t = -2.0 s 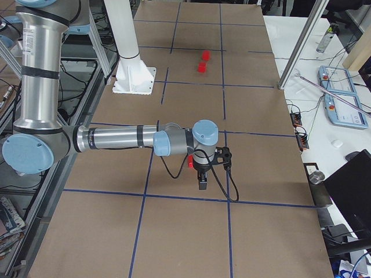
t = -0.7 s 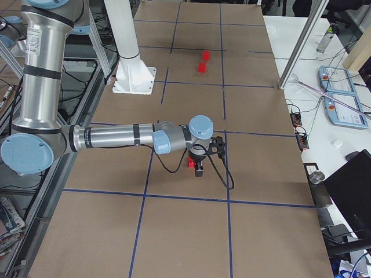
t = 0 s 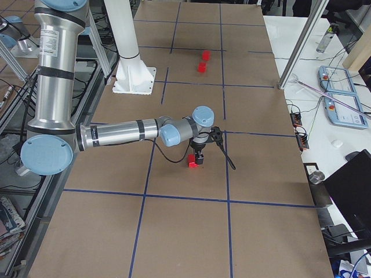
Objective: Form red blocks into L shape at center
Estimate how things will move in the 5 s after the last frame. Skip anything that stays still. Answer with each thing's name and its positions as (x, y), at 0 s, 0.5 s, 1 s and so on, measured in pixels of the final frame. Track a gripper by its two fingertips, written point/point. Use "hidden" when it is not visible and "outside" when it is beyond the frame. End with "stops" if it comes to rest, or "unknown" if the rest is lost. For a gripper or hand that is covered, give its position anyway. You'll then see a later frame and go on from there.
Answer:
red block: (192, 161) (192, 161) (193, 160) (193, 159) (193, 148) (193, 116) (192, 84) (192, 81) stops
robot's right gripper: (193, 146)/(196, 162) (192, 147)/(196, 162) (192, 149)/(196, 164) (190, 153)/(194, 167) (194, 146)/(197, 154) (194, 103)/(195, 111) (194, 79)/(193, 86) (194, 73)/(193, 79) (194, 75)/(193, 81) stops

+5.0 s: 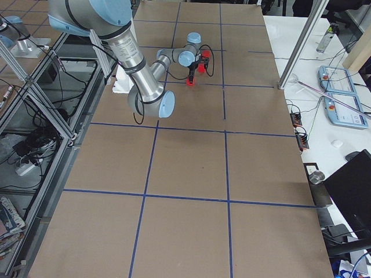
red block: (202, 67) (202, 67) (202, 67) (202, 67) (202, 67) (202, 67) (202, 67) (202, 67) (202, 67) (201, 69) (199, 75)
robot's left gripper: outside outside (205, 4)/(202, 7) (200, 29)/(196, 33) (196, 51)/(193, 57) (198, 58)/(196, 65) (201, 60)/(199, 67) (202, 64)/(200, 68) (203, 66)/(202, 70) (202, 70)/(201, 74) (199, 74)/(198, 79)
robot's right gripper: (192, 75)/(191, 83) (193, 71)/(192, 80) (195, 70)/(193, 81) (191, 77)/(189, 88) (190, 83)/(187, 94) (190, 85)/(186, 96) (190, 87)/(186, 97) (190, 87)/(186, 98) (192, 94)/(189, 105) (193, 100)/(190, 111) (193, 103)/(190, 114)

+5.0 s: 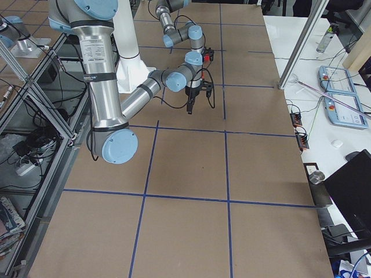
robot's left gripper: (199, 75)/(198, 79) (197, 76)/(196, 80) (196, 76)/(196, 81) (196, 76)/(195, 81) (196, 76)/(195, 81) (196, 73)/(195, 80) (203, 62)/(202, 68) (210, 48)/(208, 55) (207, 48)/(204, 53) stops
robot's right gripper: (193, 103)/(190, 114) (193, 103)/(190, 115) (193, 104)/(190, 115) (193, 103)/(190, 115) (193, 104)/(190, 115) (193, 104)/(190, 115) (196, 104)/(193, 116) (196, 110)/(193, 122) stops

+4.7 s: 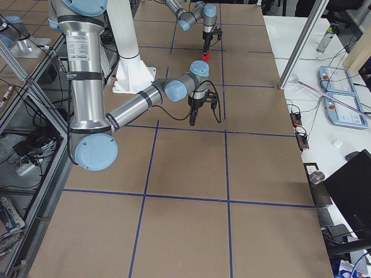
red block: (206, 55) (206, 55) (204, 55) (200, 56) (195, 56) (194, 60) hidden hidden hidden hidden hidden
robot's left gripper: (205, 50)/(203, 55) (205, 51)/(203, 56) (207, 51)/(207, 55) (198, 50)/(200, 55) (192, 54)/(197, 57) (189, 61)/(196, 62) (191, 67)/(198, 67) (192, 71)/(199, 71) stops

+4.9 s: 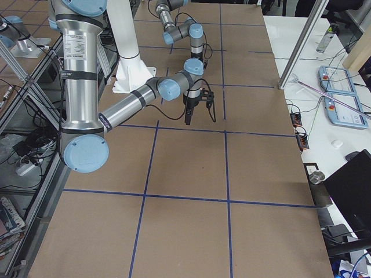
robot's left gripper: (191, 73)/(199, 73) (189, 72)/(201, 72) (189, 66)/(201, 67) (188, 48)/(198, 52) (193, 31)/(198, 37) (199, 17)/(200, 23) (205, 1)/(203, 7) outside stops
robot's right gripper: (191, 112)/(188, 124) (191, 112)/(188, 124) (192, 111)/(189, 124) (201, 120)/(199, 135) (210, 144)/(208, 161) (210, 160)/(210, 179) (206, 166)/(206, 186) (203, 167)/(203, 187) (203, 167)/(202, 187) stops

